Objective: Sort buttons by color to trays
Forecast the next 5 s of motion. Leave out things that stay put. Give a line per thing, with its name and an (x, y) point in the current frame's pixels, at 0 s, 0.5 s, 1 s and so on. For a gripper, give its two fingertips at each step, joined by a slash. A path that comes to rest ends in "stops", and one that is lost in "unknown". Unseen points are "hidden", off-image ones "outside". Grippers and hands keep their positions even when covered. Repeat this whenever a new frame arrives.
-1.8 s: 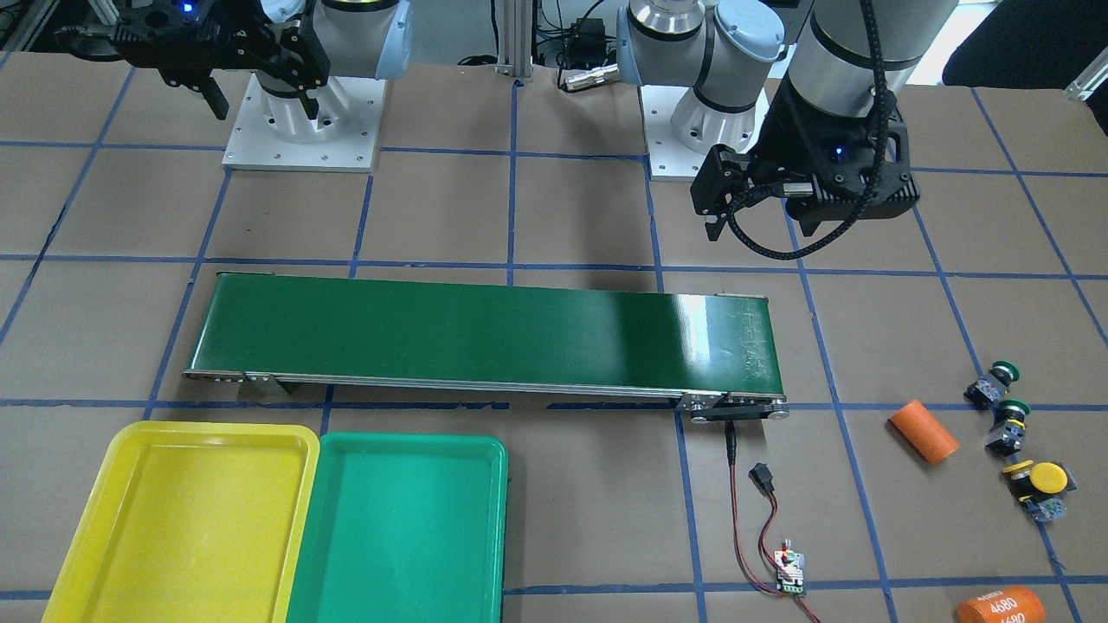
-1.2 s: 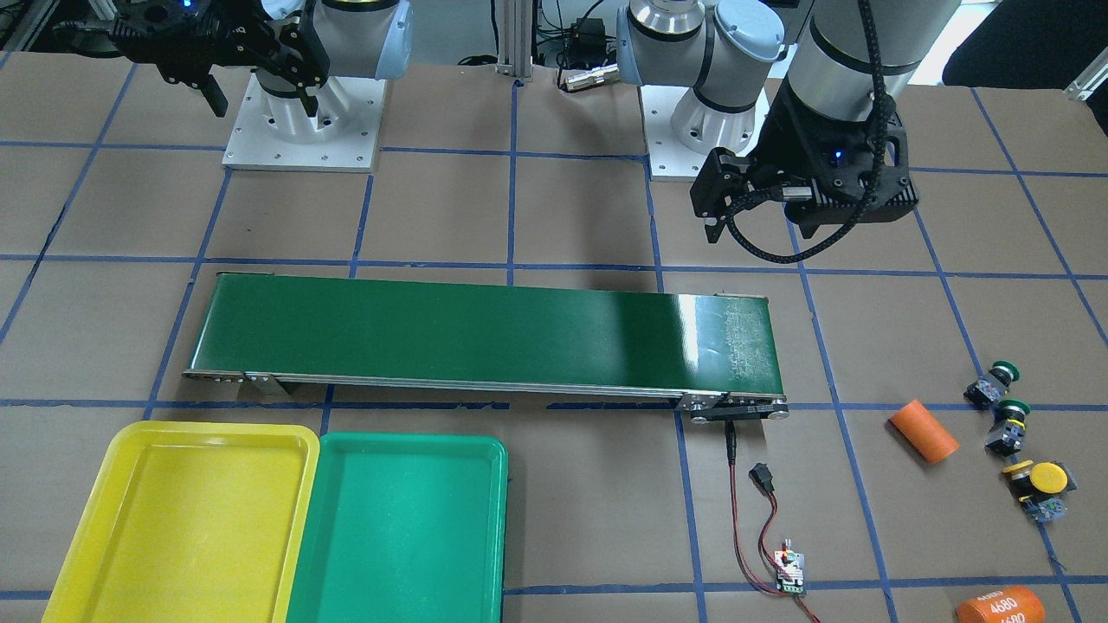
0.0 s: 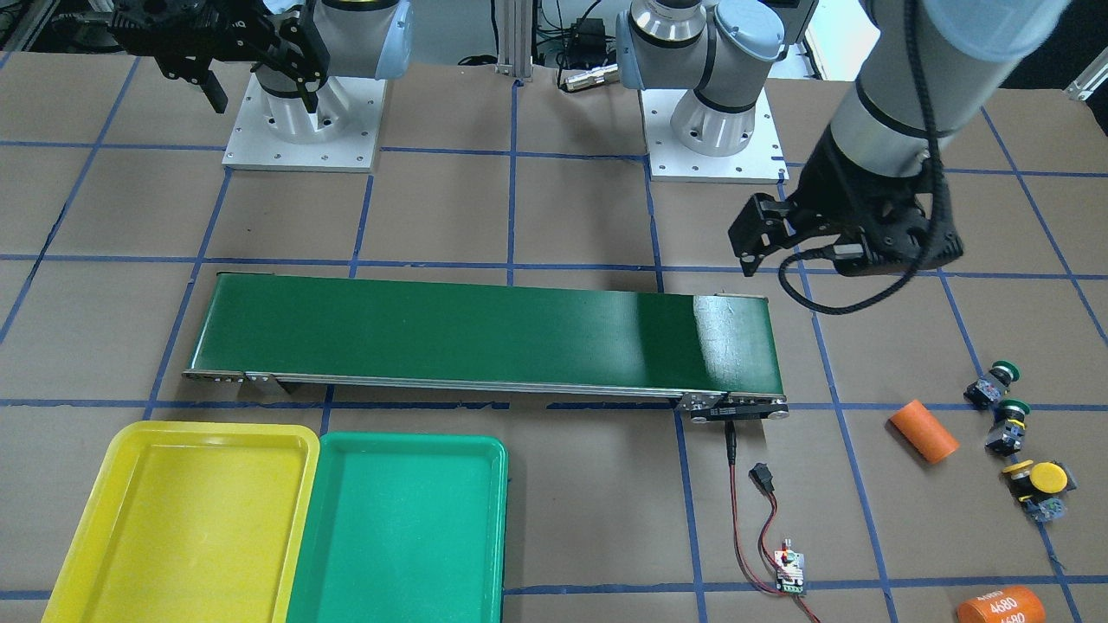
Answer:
plain orange cylinder: (925, 431) (925, 431) (925, 431) (925, 430) (925, 428) (909, 399) (857, 340) (778, 326) (722, 320) (703, 329) (687, 342)
robot's left gripper: (829, 260)/(748, 268) (959, 318)/(890, 329) (989, 387)/(936, 408) (959, 414)/(912, 437) (947, 422)/(909, 443) (913, 394)/(893, 410) (857, 325)/(840, 348) (759, 308)/(746, 337) (729, 304)/(717, 335) (763, 317)/(738, 372) (896, 390)/(841, 420)
robot's right gripper: (313, 113)/(230, 111) (313, 112)/(230, 111) (313, 112)/(230, 111) (312, 118)/(229, 116) (313, 123)/(229, 122) (314, 132)/(231, 131) (316, 136)/(233, 135) (317, 141)/(235, 140) stops

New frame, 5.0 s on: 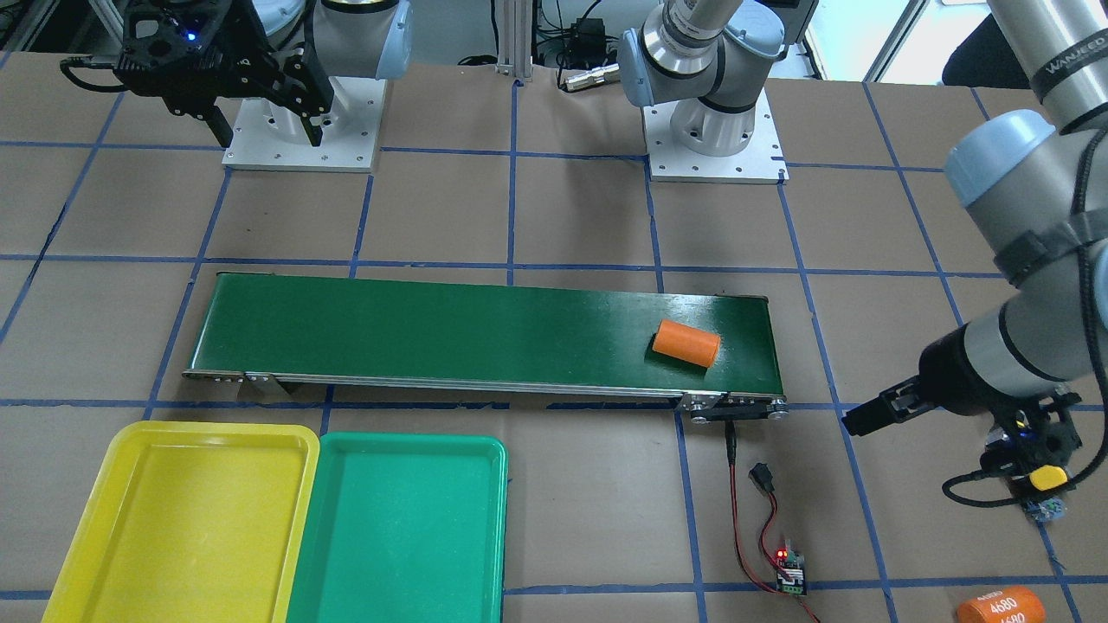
plain orange cylinder: (686, 343) (673, 341) (660, 340) (647, 338) (635, 337) (622, 337) (609, 336) (597, 335) (584, 334) (575, 334) (562, 333)
orange cylinder with white numbers: (1001, 607) (1001, 607) (1001, 607) (1001, 607) (986, 585) (953, 537) (921, 489) (857, 428) (781, 362) (750, 339) (740, 340)
robot's left gripper: (904, 399)/(847, 425) (1009, 512)/(934, 480) (1037, 578)/(971, 525) outside/(991, 565) outside/(981, 580) (1005, 620)/(972, 586) (950, 521)/(922, 489) (850, 428)/(826, 397) (790, 368)/(767, 340) (758, 345)/(735, 319) (776, 360)/(729, 317)

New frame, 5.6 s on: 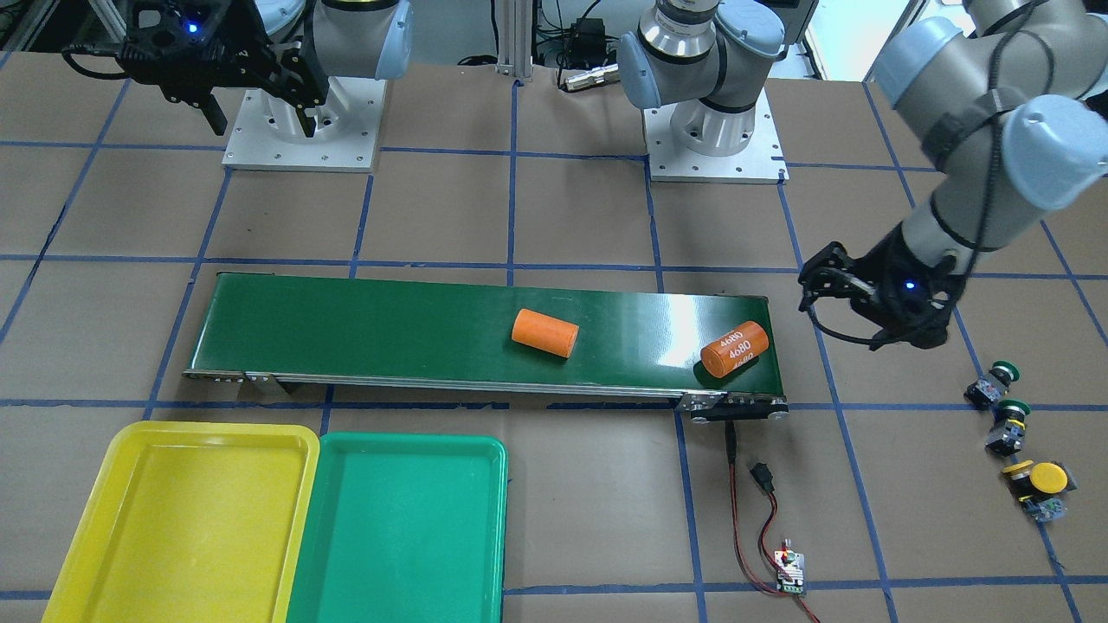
plain orange cylinder: (544, 332) (531, 332) (518, 331) (505, 330) (493, 330) (480, 329) (467, 328) (453, 328) (440, 327) (428, 326) (416, 326)
orange cylinder with white numbers: (734, 348) (712, 338) (691, 327) (673, 321) (663, 324) (654, 327) (642, 327) (628, 326) (615, 325) (604, 325) (592, 324)
yellow push button: (1051, 478) (1051, 478) (1051, 478) (1051, 478) (1051, 478) (1051, 478) (1054, 478) (1058, 479) (1056, 476) (1005, 439) (954, 403)
robot's left gripper: (862, 344)/(799, 308) (964, 358)/(900, 344) (1037, 396)/(977, 392) (1069, 427)/(1012, 421) (1073, 437)/(1018, 422) outside/(1048, 440) (1098, 484)/(1043, 441) (1082, 496)/(1031, 451) (1069, 488)/(1040, 462) (1074, 462)/(1047, 438) (972, 406)/(945, 385)

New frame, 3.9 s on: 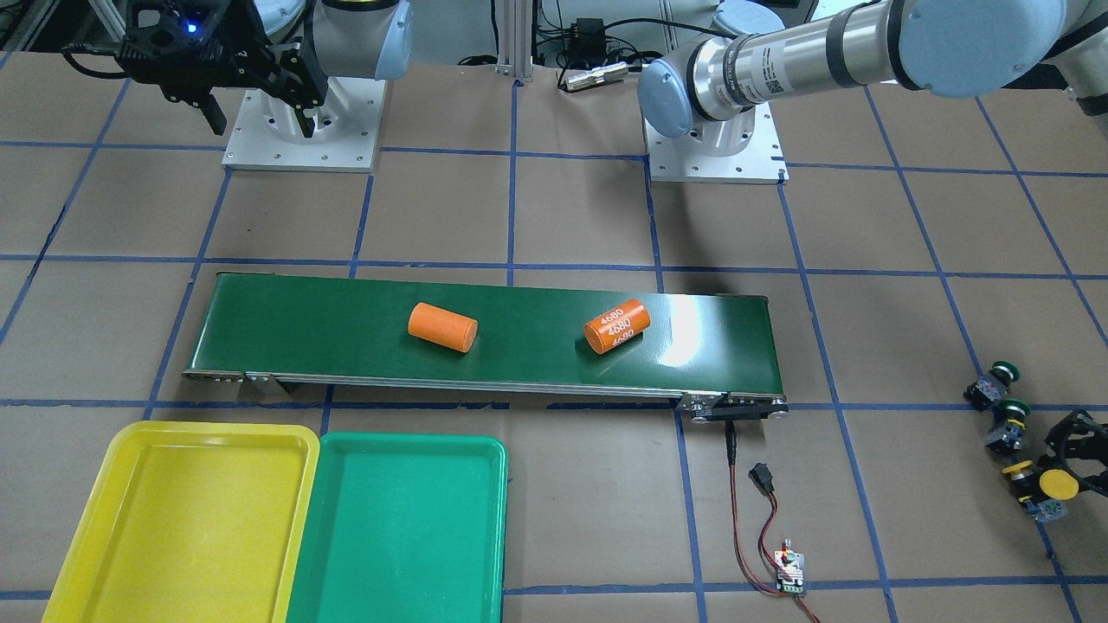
plain orange cylinder: (441, 327) (429, 326) (417, 326) (404, 325) (389, 324) (376, 323) (363, 322) (350, 321) (337, 319) (324, 317) (312, 317)
orange cylinder with white numbers: (616, 325) (605, 325) (593, 324) (581, 324) (566, 324) (553, 323) (540, 322) (528, 323) (516, 324) (503, 325) (492, 325)
yellow push button: (1061, 479) (1010, 443) (959, 407) (896, 374) (798, 350) (759, 335) (726, 322) (703, 325) (685, 333) (666, 342) (653, 344)
robot's left gripper: (1070, 490)/(1037, 461) (1077, 466)/(1050, 442) (987, 414)/(960, 392) (873, 371)/(845, 350) (812, 367)/(788, 341) (767, 334)/(746, 309) (739, 339)/(719, 315) (745, 349)/(703, 305) (822, 364)/(765, 323) (1020, 411)/(942, 397) (1086, 465)/(1020, 475)

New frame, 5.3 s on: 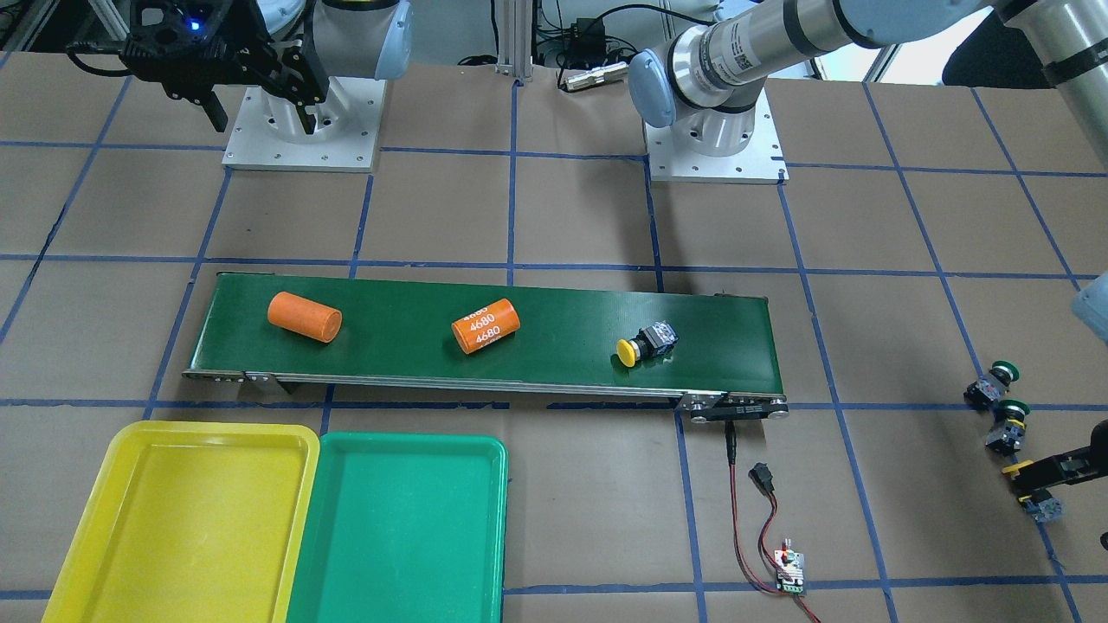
plain orange cylinder: (305, 317) (292, 316) (279, 315) (267, 315) (255, 314) (243, 314) (227, 312) (211, 311) (191, 314) (164, 317) (158, 307)
orange cylinder with white numbers: (485, 325) (473, 325) (461, 324) (449, 324) (437, 324) (426, 324) (411, 323) (396, 322) (384, 321) (372, 320) (360, 320)
yellow push button: (646, 344) (634, 344) (622, 343) (610, 342) (599, 342) (588, 341) (573, 341) (557, 340) (546, 339) (535, 339) (523, 339)
yellow push button: (1034, 491) (1032, 490) (1031, 489) (1003, 472) (906, 416) (809, 359) (738, 330) (705, 328) (692, 329) (682, 329) (672, 329)
robot's left gripper: (1079, 477)/(1019, 490) (1059, 491)/(1005, 503) (1047, 499)/(1017, 506) (1022, 464)/(997, 469) (878, 374)/(851, 376) (773, 342)/(747, 345) (737, 331)/(704, 336) (843, 351)/(781, 359) (996, 393)/(932, 387) (1060, 440)/(996, 426) (1070, 455)/(1007, 440)

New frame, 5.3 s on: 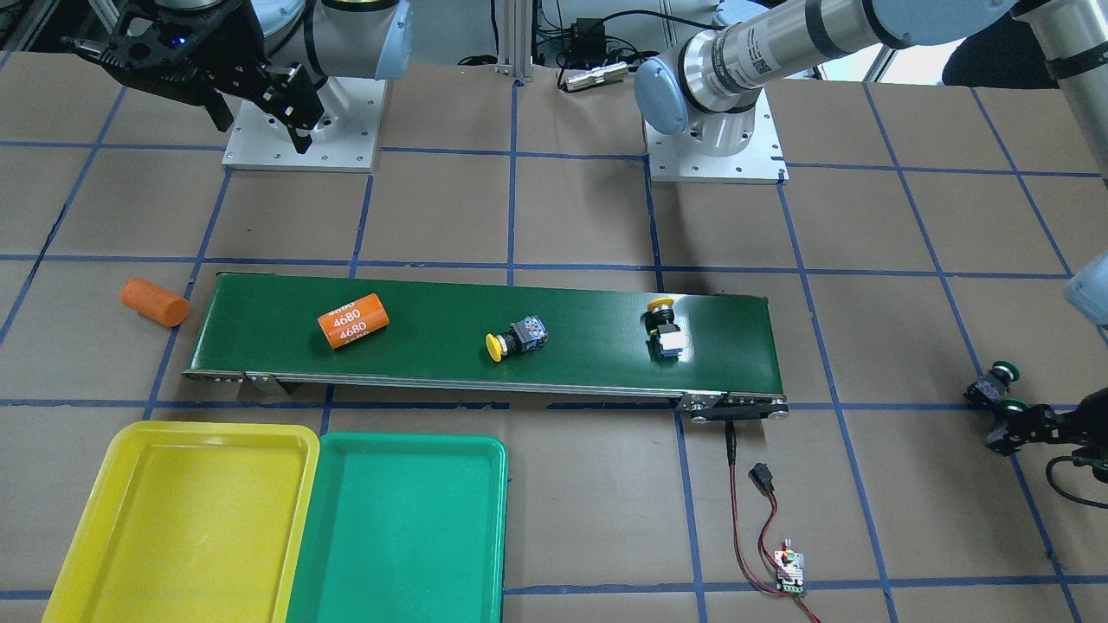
orange cylinder with white numbers: (353, 320) (341, 320) (329, 319) (317, 318) (303, 318) (290, 317) (277, 317) (263, 317) (249, 317) (236, 316) (226, 313)
yellow push button: (516, 339) (504, 339) (493, 338) (481, 337) (468, 337) (455, 337) (436, 338) (402, 340) (368, 343) (315, 362) (212, 424)
yellow push button: (665, 329) (653, 328) (642, 328) (630, 327) (618, 326) (606, 326) (594, 325) (581, 325) (568, 324) (556, 323) (544, 322)
green push button: (1008, 427) (1008, 427) (1008, 427) (1008, 427) (1008, 427) (1008, 427) (1001, 424) (977, 410) (952, 397) (897, 375) (765, 332)
robot's left gripper: (1071, 460)/(1008, 445) (1074, 469)/(1011, 454) (1074, 471)/(1011, 455) (1074, 472)/(1011, 457) (1069, 471)/(1007, 455) (1073, 471)/(1010, 454) (1042, 461)/(986, 443) (1015, 446)/(978, 431) (1013, 439)/(992, 433) (901, 387)/(878, 385) (771, 343)/(751, 347)
robot's right gripper: (304, 151)/(232, 130) (295, 174)/(232, 143) (299, 245)/(256, 199) (369, 300)/(332, 251) (433, 338)/(397, 291) (459, 352)/(426, 304) (460, 356)/(427, 308) (442, 352)/(416, 312) (428, 345)/(414, 321) (326, 369)/(314, 342) (222, 436)/(210, 407)

